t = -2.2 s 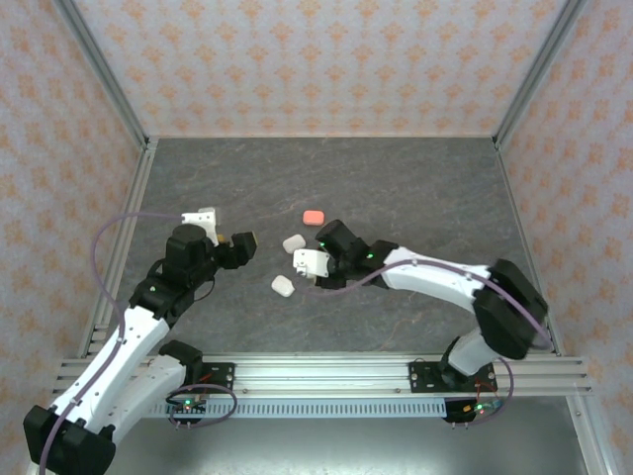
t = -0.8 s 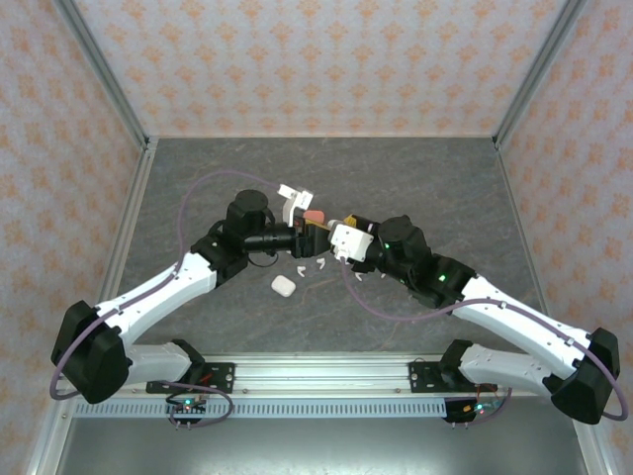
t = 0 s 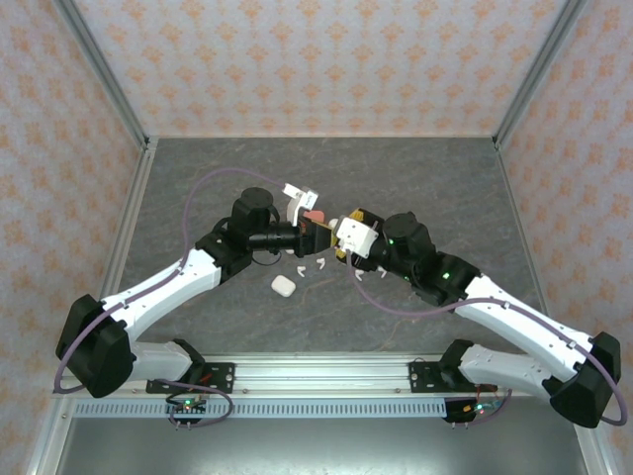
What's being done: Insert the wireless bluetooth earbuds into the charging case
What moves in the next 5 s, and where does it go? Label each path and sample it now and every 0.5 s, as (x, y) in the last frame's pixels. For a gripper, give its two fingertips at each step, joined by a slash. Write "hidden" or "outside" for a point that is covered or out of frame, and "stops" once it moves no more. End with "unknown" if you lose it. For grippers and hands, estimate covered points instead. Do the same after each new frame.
white charging case: (334, 226) (331, 223) (329, 224) (330, 226) (329, 228) (322, 232) (316, 234) (309, 236) (302, 238) stops
robot's left gripper: (336, 233)/(339, 235) (327, 226)/(330, 230) (325, 227)/(327, 231) (326, 229)/(329, 234) (327, 232)/(330, 238) (318, 237)/(321, 242) (304, 244)/(307, 249) (298, 245)/(302, 250) stops
robot's right gripper: (340, 243)/(351, 218) (343, 250)/(366, 213) (339, 237)/(362, 210) (338, 230)/(356, 209) (338, 217)/(355, 199) (347, 218)/(366, 201) (357, 228)/(377, 224) (358, 259)/(372, 257) (353, 272)/(366, 270) stops

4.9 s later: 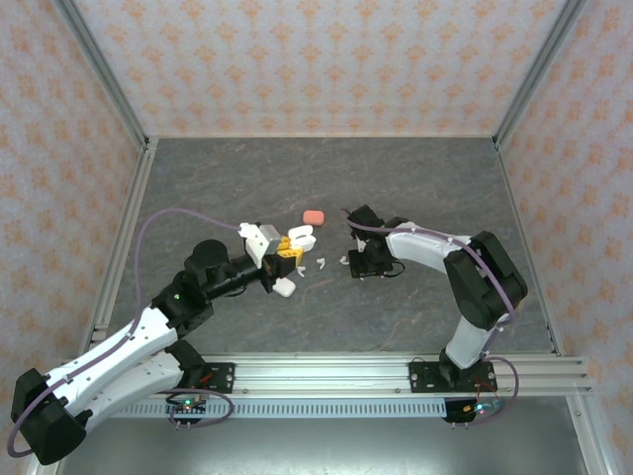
white charging case: (302, 238) (307, 237) (321, 232) (334, 229) (335, 224) (335, 222) (335, 221) (332, 221) (330, 221) stops
robot's left gripper: (298, 245)/(301, 250) (303, 243)/(307, 247) (320, 237)/(324, 242) (330, 234)/(334, 239) (333, 228)/(337, 233) (333, 228)/(337, 232) (332, 227)/(335, 231) (329, 230)/(333, 234) stops
robot's right gripper: (357, 273)/(365, 272) (349, 231)/(357, 231) (347, 204)/(353, 204) (341, 207)/(347, 207) (337, 214)/(343, 213) (334, 216)/(340, 215) (329, 218)/(334, 217) (327, 223)/(333, 221) (328, 225)/(335, 224) (324, 224)/(332, 223) (320, 224)/(334, 221)

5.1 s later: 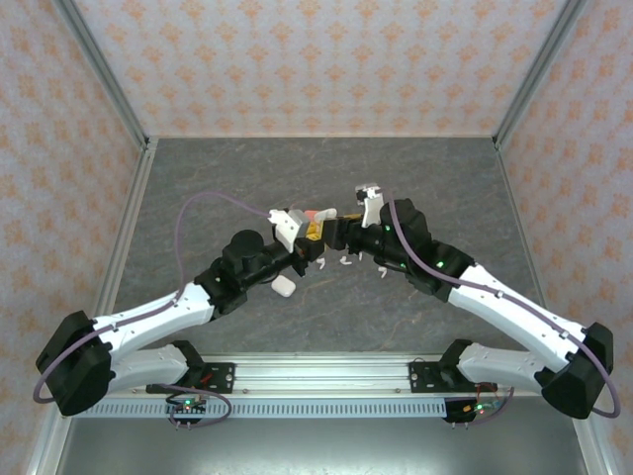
white charging case: (326, 220) (320, 223) (313, 227) (308, 230) (307, 230) (306, 230) (313, 231) (323, 232) (331, 232) (338, 229) (342, 228)
white earbud: hidden hidden hidden (305, 236) (304, 236) (303, 236) (310, 237) (319, 237) (327, 236) (334, 233) (338, 232)
white earbud: (383, 271) (383, 271) (383, 271) (382, 272) (382, 273) (381, 274) hidden hidden hidden hidden (348, 221)
robot's left gripper: (324, 228)/(328, 232) (314, 234)/(318, 238) (307, 237)/(311, 241) (305, 237)/(310, 241) (305, 238)/(310, 242) (303, 238)/(307, 242) (303, 238)/(307, 241) (313, 242)/(317, 245) (331, 237)/(334, 241) (339, 234)/(343, 237) (340, 234)/(343, 238)
robot's right gripper: (322, 223)/(338, 220) (367, 229)/(390, 229) (374, 264)/(392, 263) (374, 269)/(390, 268) (375, 268)/(387, 267) (376, 268)/(384, 267) (376, 250)/(384, 250) (369, 228)/(377, 226) (362, 211)/(369, 208) (354, 216)/(361, 213) (353, 215)/(360, 211)

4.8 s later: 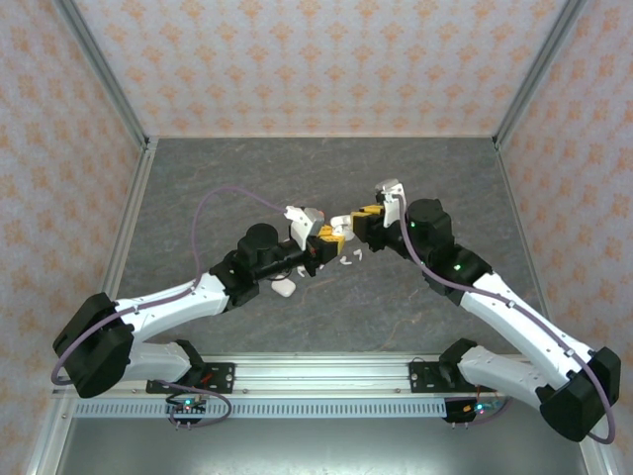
white charging case: (342, 228) (342, 228) (342, 228) (342, 227) (343, 225) (341, 225) (340, 225) (340, 227) (341, 228) (322, 218) (308, 213)
robot's left gripper: (340, 233)/(343, 237) (341, 234)/(344, 238) (341, 235)/(344, 239) (342, 233)/(345, 237) (342, 231)/(345, 235) (340, 230)/(343, 234) (341, 230)/(344, 235) (341, 230)/(344, 235) (341, 231)/(344, 236) (323, 222)/(326, 225) (284, 200)/(288, 201)
robot's right gripper: (353, 214)/(360, 211) (352, 216)/(359, 213) (349, 221)/(356, 217) (347, 219)/(360, 213) (351, 211)/(370, 203) (337, 219)/(360, 210) (332, 221)/(348, 214) (334, 221)/(349, 213) (338, 221)/(355, 212) (359, 211)/(389, 204) (376, 224)/(409, 227)

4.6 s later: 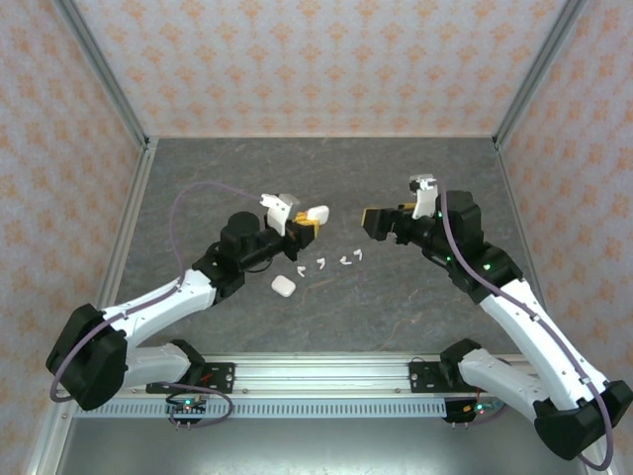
white charging case: (318, 215) (306, 213) (294, 211) (289, 211) stops
robot's left gripper: (314, 219)/(318, 222) (283, 200)/(287, 200) (292, 208)/(296, 208) (287, 212)/(294, 211) (277, 214)/(287, 214) (263, 200)/(277, 201) (230, 217)/(252, 213) (212, 230)/(238, 222) (205, 242)/(233, 233) stops
robot's right gripper: (367, 211)/(398, 207) (377, 224)/(410, 227) (379, 227)/(412, 230) (378, 227)/(411, 230) (379, 228)/(412, 231) (373, 231)/(407, 229) (336, 241)/(361, 219) (313, 246)/(320, 214) (304, 254)/(305, 229) (300, 253)/(300, 232) (297, 252)/(297, 239)

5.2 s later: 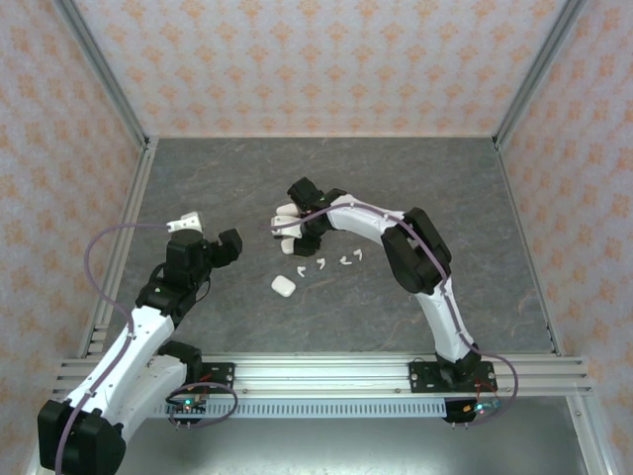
white charging case: (292, 245) (304, 231) (323, 222) hidden (344, 220) hidden hidden hidden (346, 222) (344, 219) (337, 220)
robot's left gripper: (203, 242)/(232, 233) (233, 232)/(257, 228) (289, 228)/(306, 232) (291, 224)/(311, 224) (264, 221)/(290, 222) (255, 228)/(282, 231) (254, 229)/(282, 232) (254, 229)/(282, 232) (272, 229)/(297, 230) (310, 227)/(327, 227) (328, 227)/(339, 228)
robot's right gripper: (298, 251)/(298, 239) (311, 235)/(314, 223) (334, 234)/(340, 221) (339, 237)/(348, 222) (342, 223)/(362, 205) (345, 233)/(362, 215) (346, 237)/(359, 221) (347, 235)/(355, 225) (350, 230)/(358, 220) (345, 233)/(353, 221) (341, 235)/(348, 221)

